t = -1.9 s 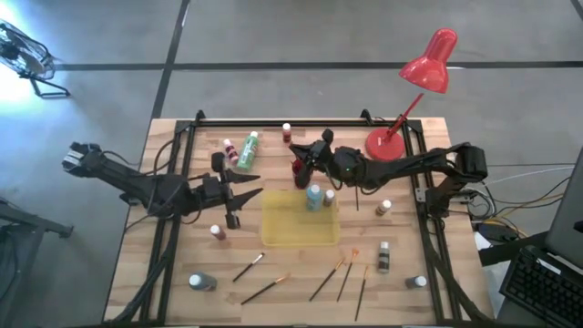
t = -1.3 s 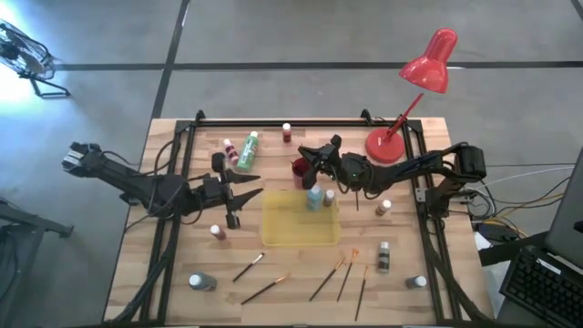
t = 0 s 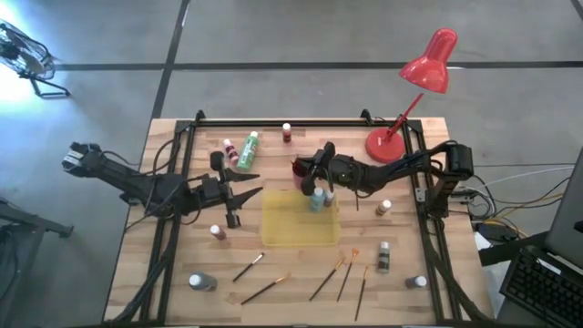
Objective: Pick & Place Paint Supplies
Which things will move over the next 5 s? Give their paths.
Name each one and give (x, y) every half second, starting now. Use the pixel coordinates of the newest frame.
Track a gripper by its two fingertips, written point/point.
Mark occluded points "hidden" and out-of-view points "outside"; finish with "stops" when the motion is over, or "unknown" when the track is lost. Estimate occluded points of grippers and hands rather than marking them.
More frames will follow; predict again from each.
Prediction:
robot's right gripper: (296, 160)/(296, 159) (295, 160)/(296, 158) (294, 155)/(297, 149) (309, 187)/(309, 184) (312, 221)/(312, 221) (310, 210)/(310, 210) (313, 204)/(313, 204) (312, 207)/(312, 207) (327, 203)/(327, 203) (341, 195)/(341, 195) (370, 185)/(370, 185)

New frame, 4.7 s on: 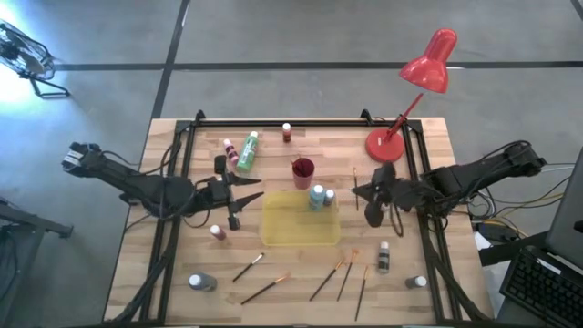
robot's left gripper: (260, 177)/(263, 189) (244, 165)/(248, 174) (224, 168)/(230, 176) (210, 161)/(217, 166) (213, 150)/(220, 155) (220, 162)/(225, 168) (219, 178)/(222, 186) (219, 175)/(223, 182) (221, 175)/(226, 182) (219, 171)/(224, 178) (217, 173)/(225, 184)
robot's right gripper: (354, 190)/(354, 190) (370, 185)/(370, 185) stops

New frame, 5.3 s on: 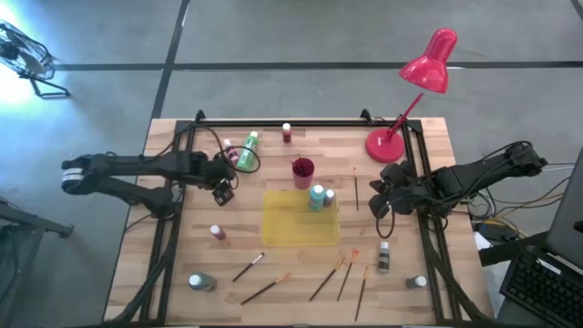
red paint bottle with white cap: hidden hidden hidden hidden (237, 175) (255, 178) (272, 183) (285, 192) (294, 195) (300, 197) (303, 199)
robot's left gripper: (219, 174)/(226, 185) (221, 175)/(228, 185) (222, 176)/(227, 183) (222, 177)/(226, 183) (233, 165)/(237, 171) (251, 163)/(254, 169) (264, 172)/(266, 179) (285, 185)/(286, 192) (291, 186)/(292, 193) (299, 186)/(299, 194) (300, 190)/(300, 197)
robot's right gripper: (370, 184)/(370, 184) (370, 184)/(370, 184) (370, 184)/(370, 184) (370, 184)/(370, 184) (369, 184)/(369, 184) (374, 176)/(374, 176) stops

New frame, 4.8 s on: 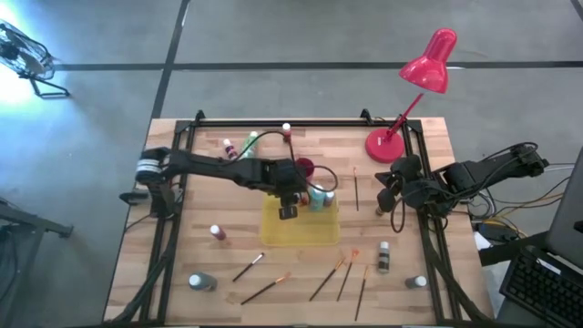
robot's left gripper: (299, 189)/(299, 196) (301, 190)/(301, 197) (301, 188)/(302, 198) (295, 184)/(296, 195) (269, 172)/(270, 183) (248, 129)/(254, 139) (238, 102)/(246, 107) (248, 112)/(255, 117) (247, 124)/(254, 129) (250, 128)/(257, 132) (251, 131)/(258, 135)

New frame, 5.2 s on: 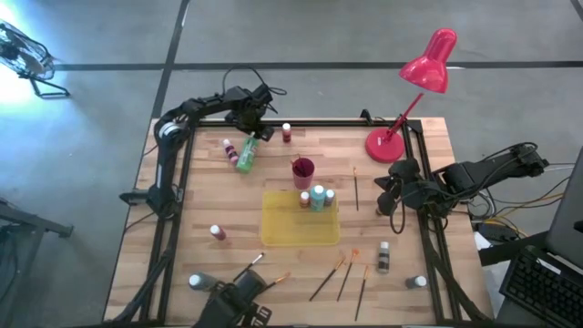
large green paint bottle: (247, 153) (244, 154) (248, 149) (249, 137) (260, 156) (272, 179) (277, 199) (281, 206) (285, 201) (289, 199) (290, 198)
robot's left gripper: (251, 133)/(258, 137) (252, 135)/(257, 138) (256, 131)/(261, 134) (248, 109)/(253, 113) (260, 125)/(263, 130) (276, 154)/(278, 161) (283, 180)/(283, 188) (284, 187)/(285, 196) (291, 185)/(292, 193) (297, 186)/(299, 194) (296, 184)/(298, 191)

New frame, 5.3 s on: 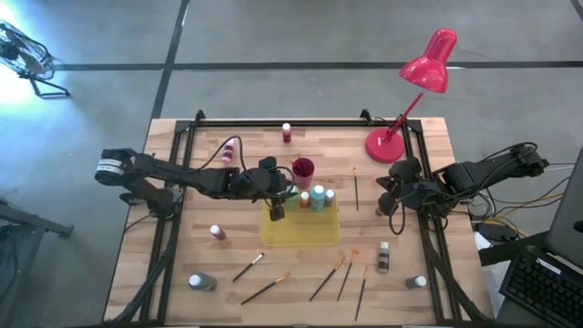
robot's left gripper: (297, 182)/(298, 190) (298, 182)/(299, 190) (297, 182)/(298, 189) (296, 179)/(298, 189) (299, 176)/(302, 187) (276, 175)/(278, 186) (271, 186)/(273, 196) (281, 189)/(283, 198) (286, 189)/(288, 198) (270, 188)/(271, 198) (250, 170)/(253, 179)

